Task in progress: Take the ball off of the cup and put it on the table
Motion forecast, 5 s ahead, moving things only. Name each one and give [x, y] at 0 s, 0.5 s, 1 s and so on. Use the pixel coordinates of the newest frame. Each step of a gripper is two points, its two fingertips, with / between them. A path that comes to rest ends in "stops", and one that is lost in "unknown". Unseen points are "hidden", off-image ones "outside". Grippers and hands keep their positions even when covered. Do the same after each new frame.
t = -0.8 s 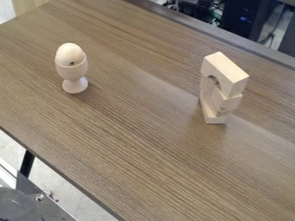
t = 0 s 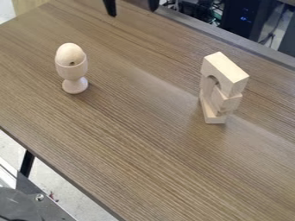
wooden ball: [70, 56] [70, 56] [70, 56] [70, 56] [70, 56] [71, 45] [72, 33] [73, 23] [108, 28] [136, 42] [138, 54]
black robot gripper: [113, 16]/[153, 11] [89, 26]/[130, 21] [65, 36]/[106, 31] [50, 51]/[91, 46] [48, 59]/[88, 54] [52, 51]/[89, 43] [55, 42]/[90, 33] [58, 35]/[91, 23] [93, 38]/[125, 30] [121, 50]/[152, 46] [124, 60]/[153, 58]

